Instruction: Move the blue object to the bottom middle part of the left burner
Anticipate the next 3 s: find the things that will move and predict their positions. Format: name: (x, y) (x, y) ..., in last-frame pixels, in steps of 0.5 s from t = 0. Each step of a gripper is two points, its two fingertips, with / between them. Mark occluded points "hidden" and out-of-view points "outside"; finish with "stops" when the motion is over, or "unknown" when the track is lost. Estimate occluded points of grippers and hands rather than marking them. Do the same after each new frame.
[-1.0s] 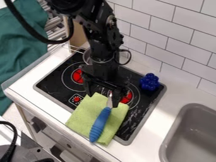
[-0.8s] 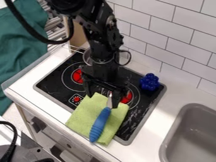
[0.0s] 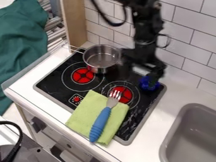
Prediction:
blue toy berry cluster: (150, 83) (150, 83) (151, 84) (150, 84) (144, 81) (94, 80) (74, 81)
black robot gripper: (126, 76)/(152, 86) (142, 74)/(164, 84) (140, 85)/(162, 92) (139, 86)/(158, 94) (133, 82)/(153, 91) (82, 82)/(104, 88) (63, 83)/(84, 89)

